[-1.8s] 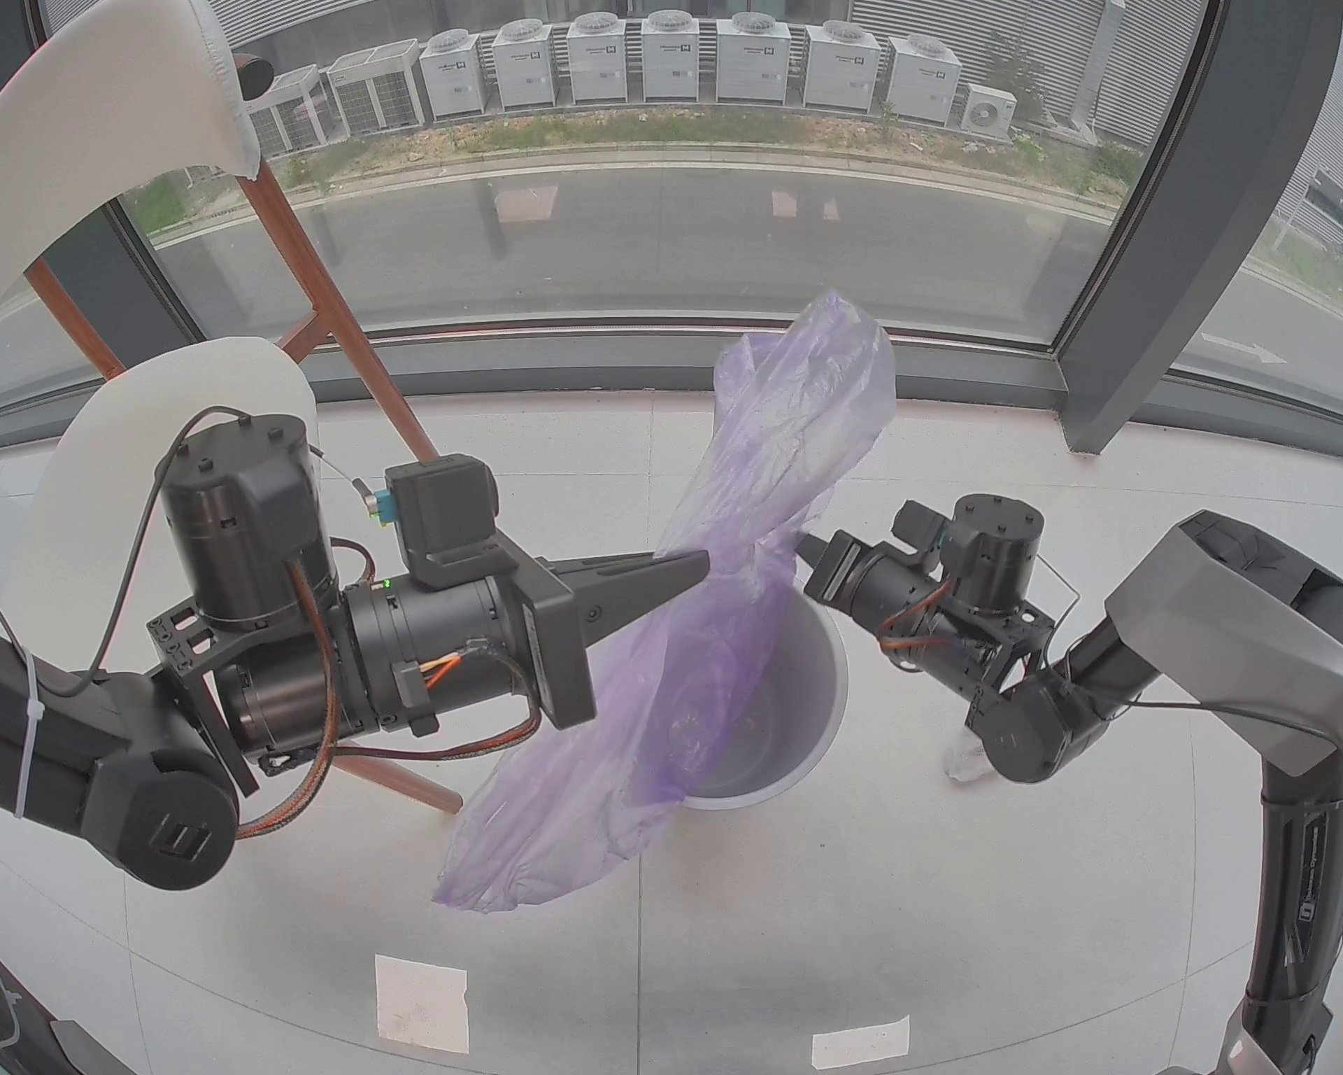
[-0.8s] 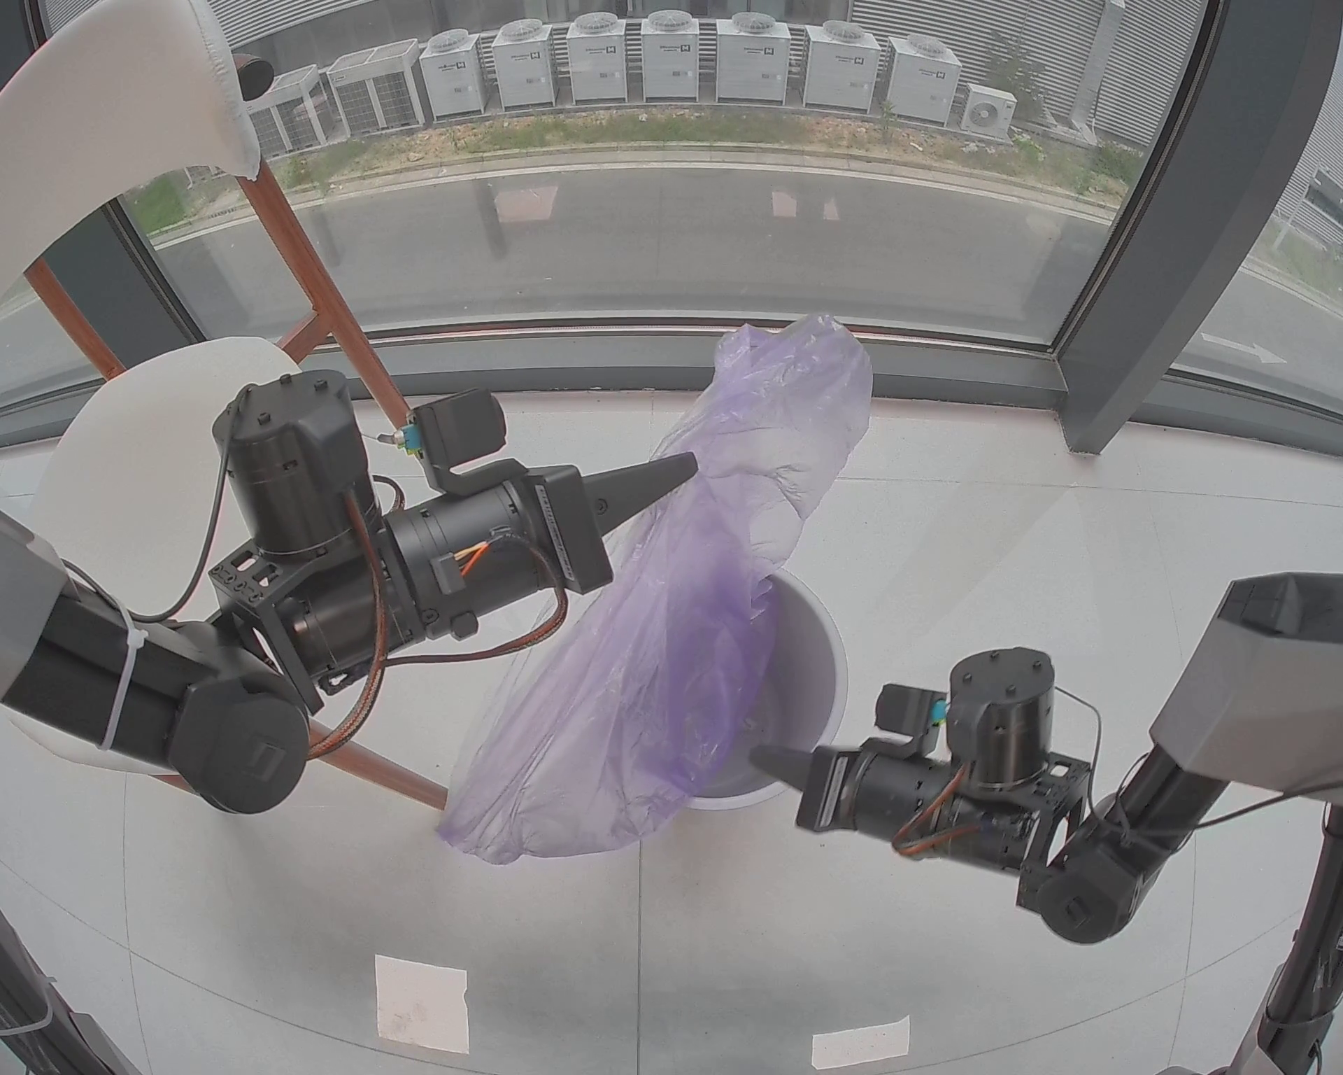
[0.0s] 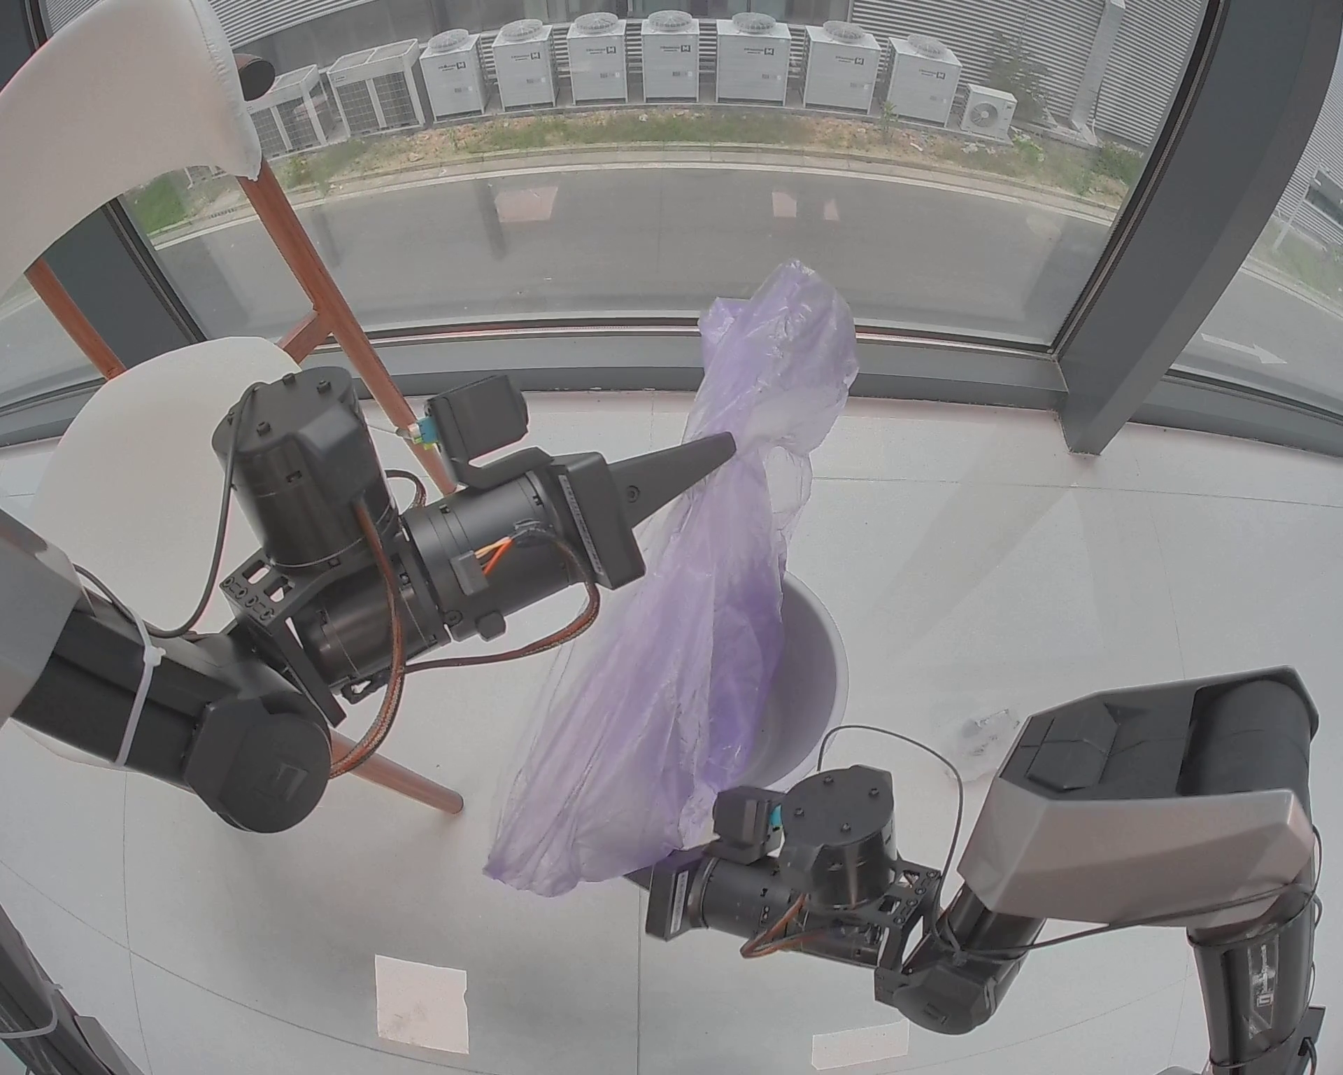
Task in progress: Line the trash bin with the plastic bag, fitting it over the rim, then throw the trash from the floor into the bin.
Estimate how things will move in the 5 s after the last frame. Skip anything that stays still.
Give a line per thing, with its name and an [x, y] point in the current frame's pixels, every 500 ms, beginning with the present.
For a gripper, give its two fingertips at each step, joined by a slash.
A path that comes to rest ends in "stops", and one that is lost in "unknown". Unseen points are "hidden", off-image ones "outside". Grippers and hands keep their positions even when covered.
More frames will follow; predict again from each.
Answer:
purple plastic bag: [678, 609] [685, 609] [693, 609] [700, 614] [706, 642] [712, 670] [712, 680] [706, 687] stops
robot's left gripper: [720, 446]/[725, 445] [714, 482]/[719, 482] [674, 493]/[678, 493] [648, 538]/[654, 540] [653, 636]/[659, 639] [659, 689]/[665, 694] [657, 685]/[662, 690] [646, 673]/[652, 678] [629, 656]/[635, 660] stops
robot's right gripper: [607, 853]/[612, 851] [674, 680]/[678, 680] [685, 782]/[690, 782] [761, 795]/[766, 794] [812, 629]/[858, 666] [812, 492]/[882, 585] [815, 561]/[888, 643] [819, 605]/[894, 680] [819, 620]/[895, 693] [780, 621]/[857, 690] [798, 643]/[825, 667]

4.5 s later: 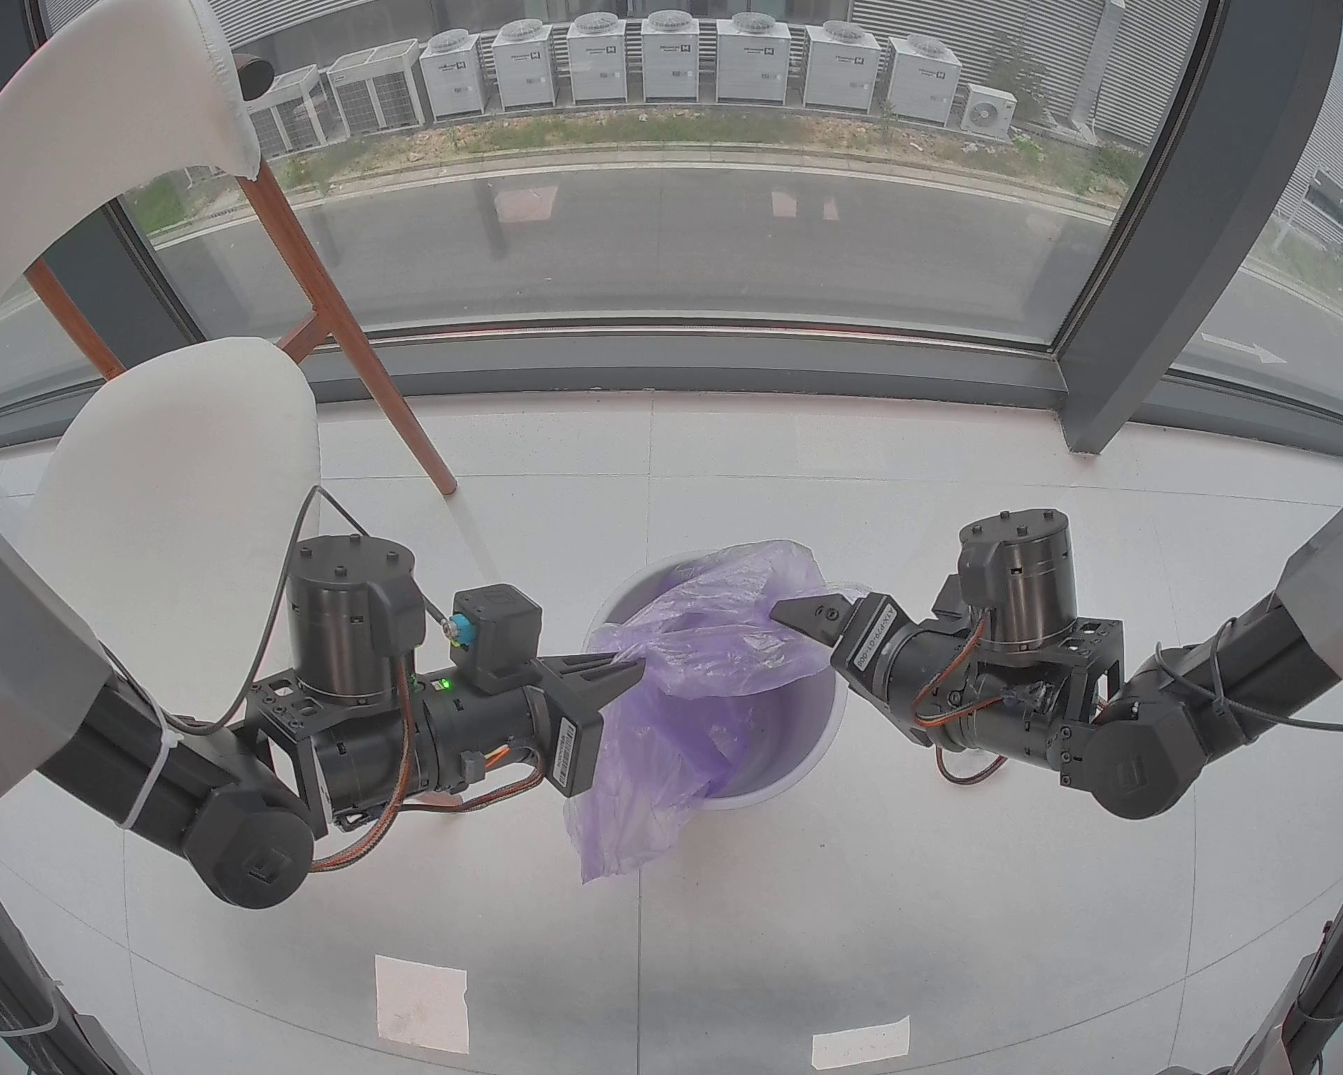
robot's left gripper: [632, 662]/[638, 666] [632, 657]/[638, 661] [633, 649]/[661, 667] [547, 552]/[651, 571] [502, 551]/[597, 569] [481, 573]/[549, 619] [518, 602]/[595, 650] [571, 626]/[575, 628] [571, 617]/[575, 620] [582, 623]/[586, 626] [632, 665]/[636, 668]
robot's right gripper: [780, 621]/[857, 690] [798, 643]/[825, 667] [803, 644]/[808, 648] [823, 649]/[828, 652] [841, 654]/[846, 657] [861, 637]/[866, 640] [859, 632]/[863, 635] [859, 641]/[863, 644] [816, 621]/[893, 673] [720, 697]/[805, 751] [642, 668]/[735, 725]

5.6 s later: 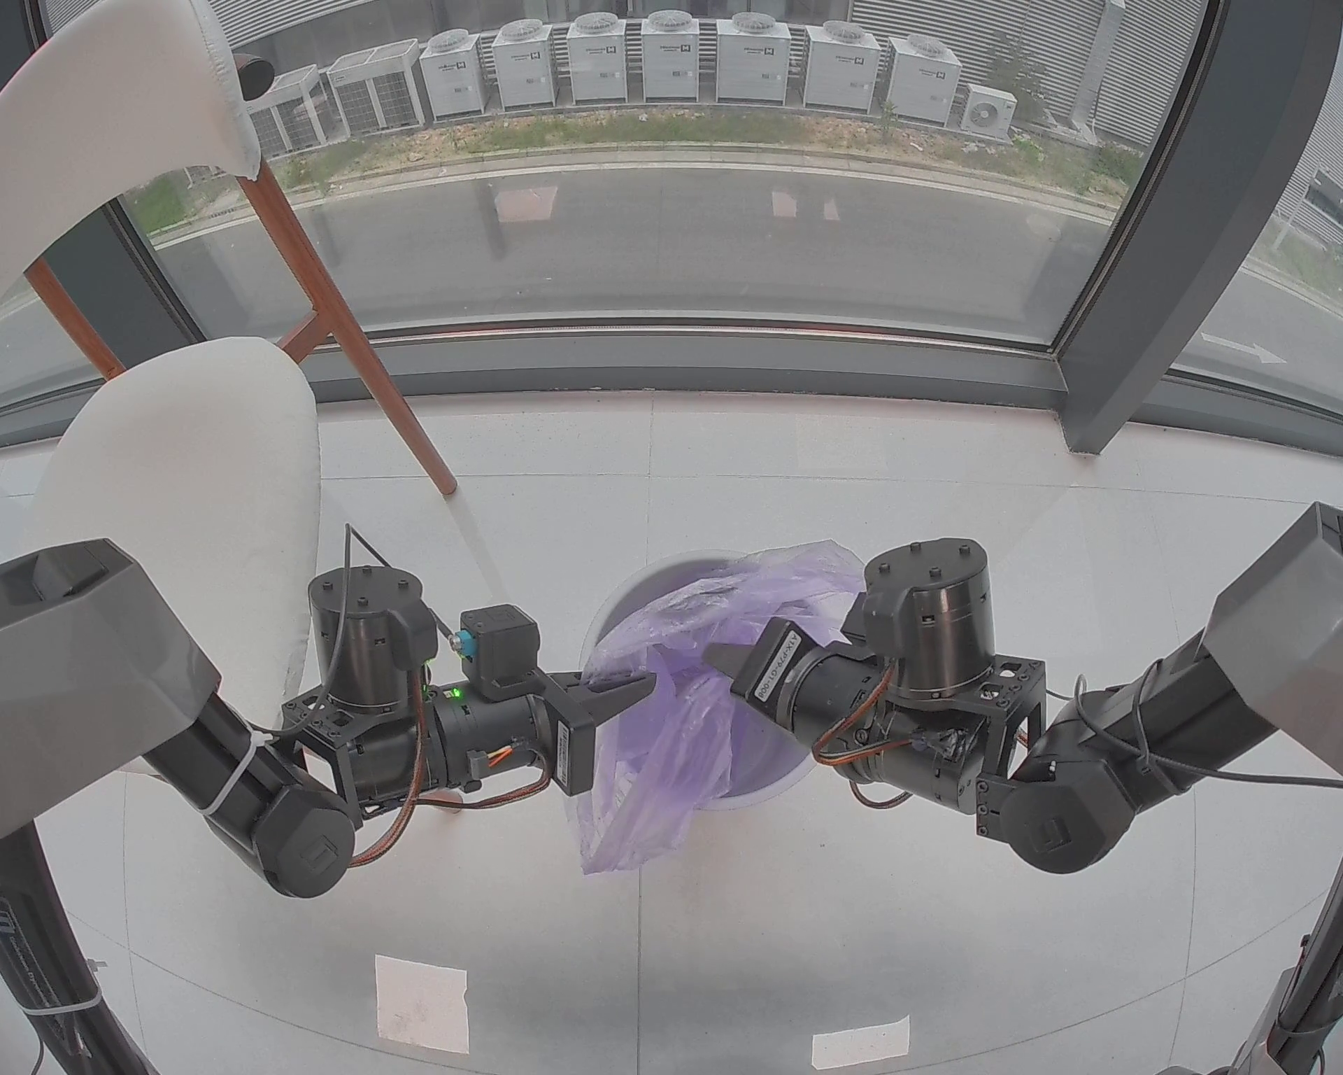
purple plastic bag: [705, 689] [729, 691] [731, 697] [725, 699] [724, 691] [721, 671] [716, 656] [691, 677] [680, 685] [698, 698] [706, 716]
robot's left gripper: [645, 677]/[649, 680] [613, 596]/[618, 598] [582, 609]/[586, 610] [557, 616]/[561, 617] [555, 625]/[559, 626] [552, 597]/[556, 598] [558, 550]/[563, 551] [551, 557]/[556, 557] [537, 535]/[542, 535] [540, 597]/[545, 597] [565, 645]/[569, 646]
robot's right gripper: [713, 659]/[742, 681] [800, 754]/[805, 757] [848, 790]/[853, 793] [842, 787]/[846, 789] [871, 763]/[876, 766] [862, 692]/[867, 695] [870, 618]/[874, 621] [876, 637]/[880, 640] [874, 659]/[878, 661] [865, 686]/[869, 688] [871, 687]/[875, 690]

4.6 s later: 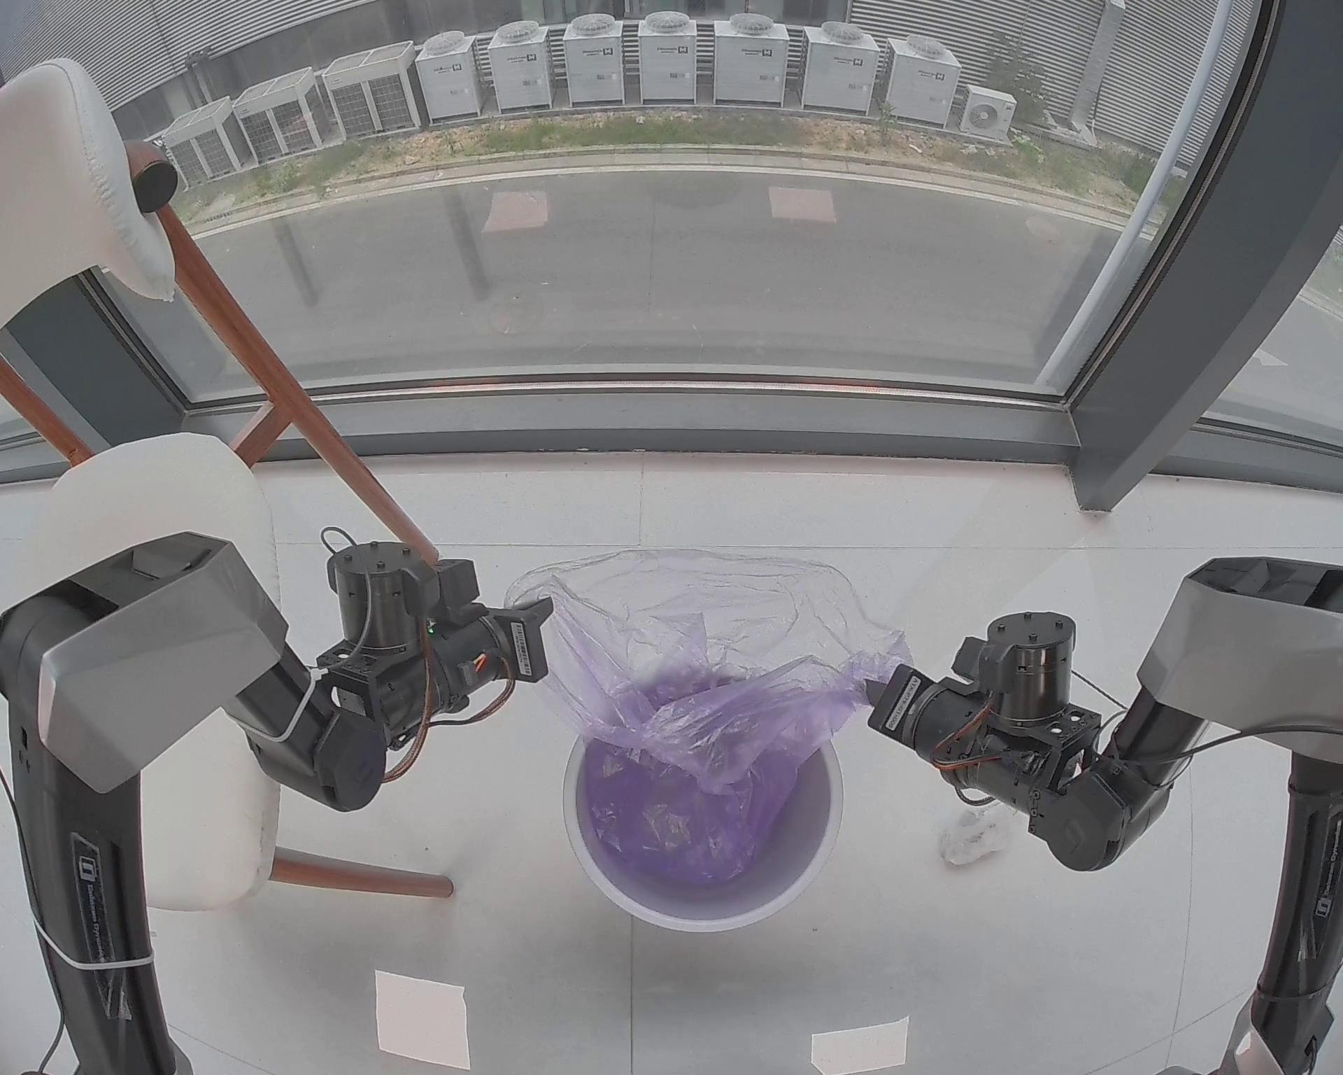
purple plastic bag: [703, 701] [707, 720] [707, 743] [720, 762] [719, 766] [718, 766] [719, 763] [711, 764] [705, 710] [695, 624] [686, 611]
robot's left gripper: [543, 605]/[548, 605] [564, 654]/[568, 655] [553, 713]/[557, 714] [550, 768]/[554, 769] [542, 788]/[547, 789] [499, 779]/[581, 795] [461, 754]/[556, 795] [479, 546]/[582, 568] [503, 484]/[606, 487] [541, 453]/[607, 380] [516, 342]/[536, 237]
robot's right gripper: [863, 690]/[867, 692] [872, 694]/[876, 696] [878, 740]/[882, 742] [891, 794]/[896, 796] [888, 823]/[892, 825] [862, 813]/[924, 836] [874, 816]/[939, 843] [871, 752]/[927, 789] [854, 699]/[905, 744] [811, 662]/[869, 737] [774, 592]/[824, 680]

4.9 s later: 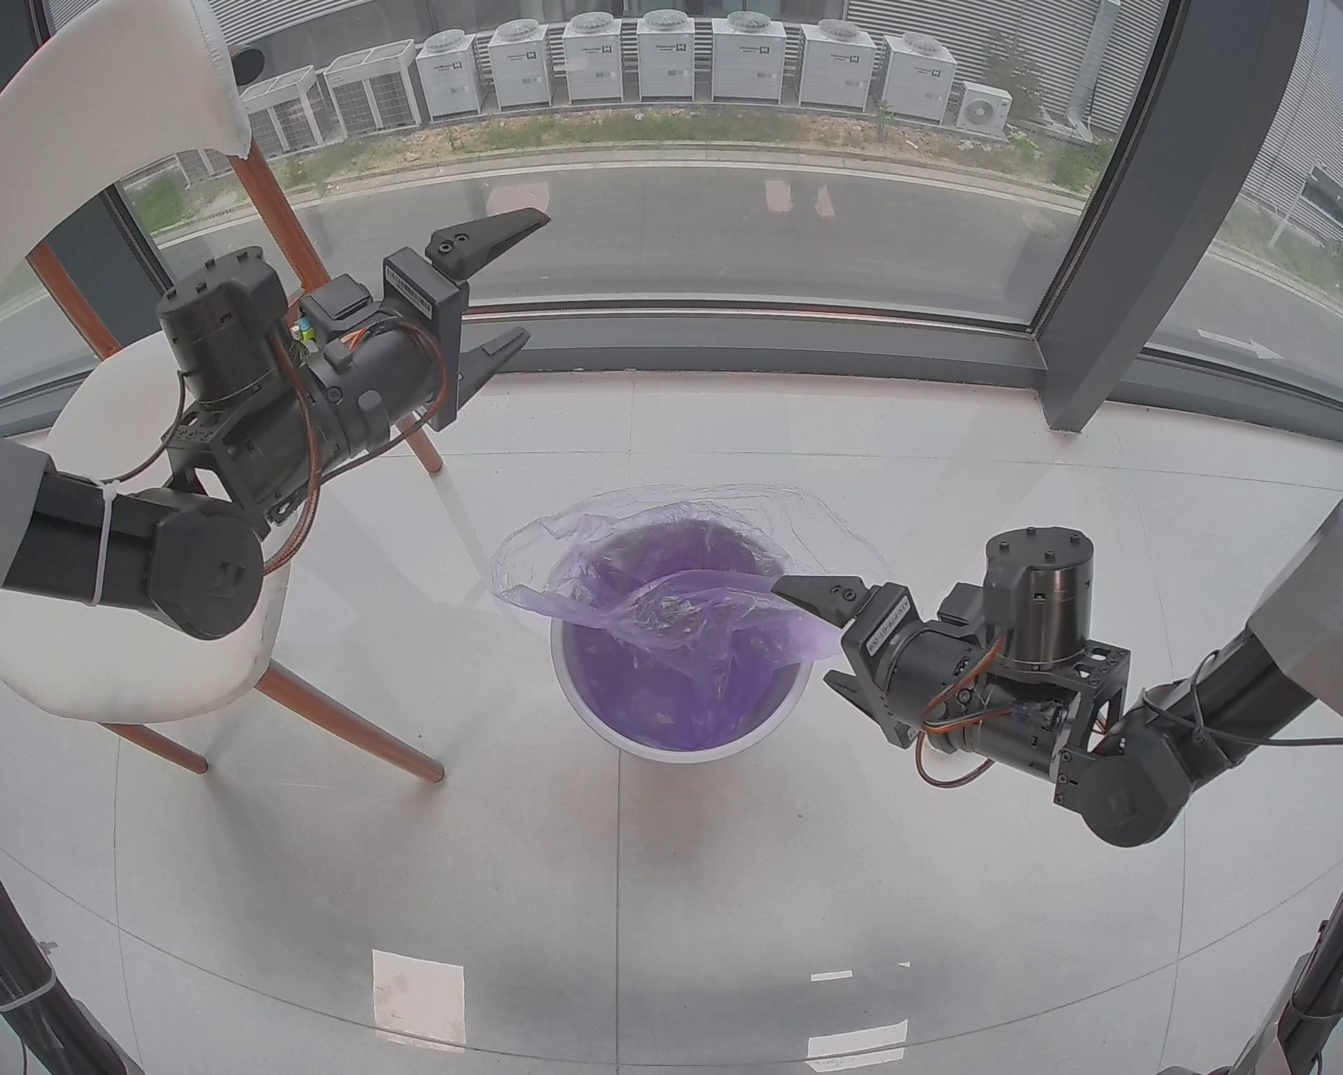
purple plastic bag: [686, 611] [686, 611] [690, 611] [690, 611] [690, 611] [689, 611] [688, 616] [690, 621] [692, 625] [696, 637] [697, 644]
robot's left gripper: [520, 333]/[539, 224] [527, 432]/[587, 393] [579, 522]/[624, 639] [603, 566]/[649, 675] [600, 551]/[646, 646] [614, 563]/[651, 636] [619, 696]/[621, 701] [590, 760]/[591, 766] [599, 770]/[600, 776] [596, 790]/[597, 795] [584, 797]/[586, 801]
robot's right gripper: [782, 596]/[834, 684] [760, 603]/[809, 689] [769, 615]/[829, 690] [776, 620]/[839, 693] [787, 612]/[849, 688] [788, 608]/[848, 685] [792, 621]/[853, 696] [769, 635]/[829, 713] [736, 633]/[787, 695] [790, 747]/[794, 751] [794, 768]/[798, 772]

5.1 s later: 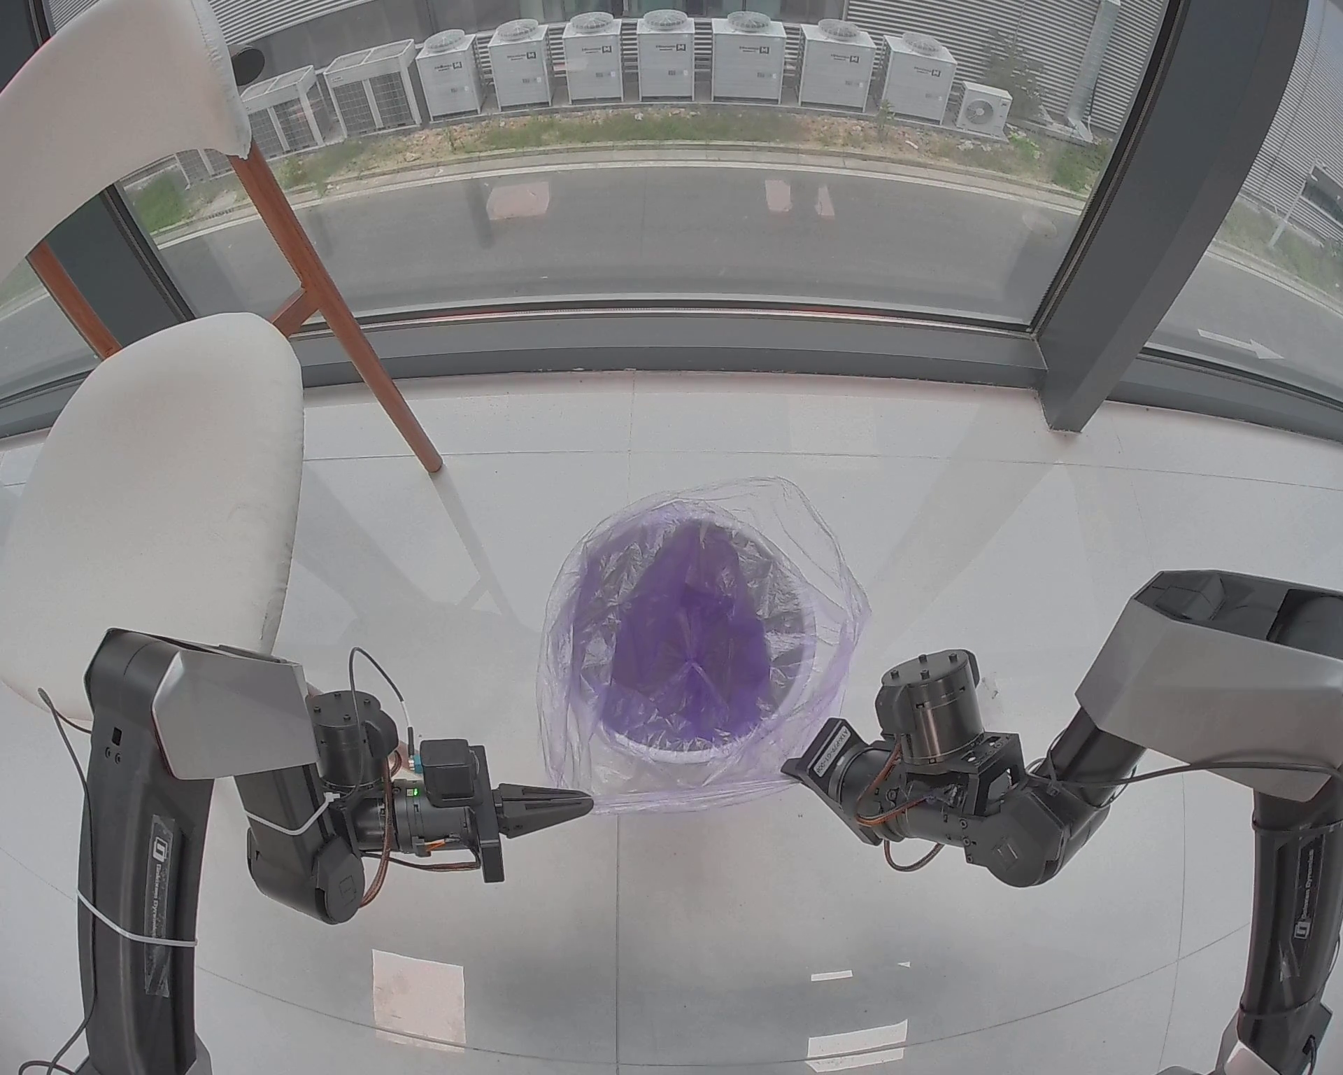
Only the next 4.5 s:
robot's left gripper: [582, 798]/[584, 802] [585, 779]/[587, 783] [576, 779]/[579, 783] [548, 741]/[552, 744] [551, 756]/[558, 763] [511, 712]/[577, 782] [522, 606]/[598, 653] [518, 577]/[596, 612] [506, 573]/[558, 593] [518, 572]/[521, 573]
robot's right gripper: [795, 770]/[799, 774] [796, 751]/[800, 755] [805, 753]/[809, 756] [788, 735]/[850, 779] [813, 708]/[877, 761] [877, 546]/[924, 614] [905, 517]/[949, 585] [896, 531]/[942, 598] [891, 537]/[938, 603] [889, 545]/[937, 607]

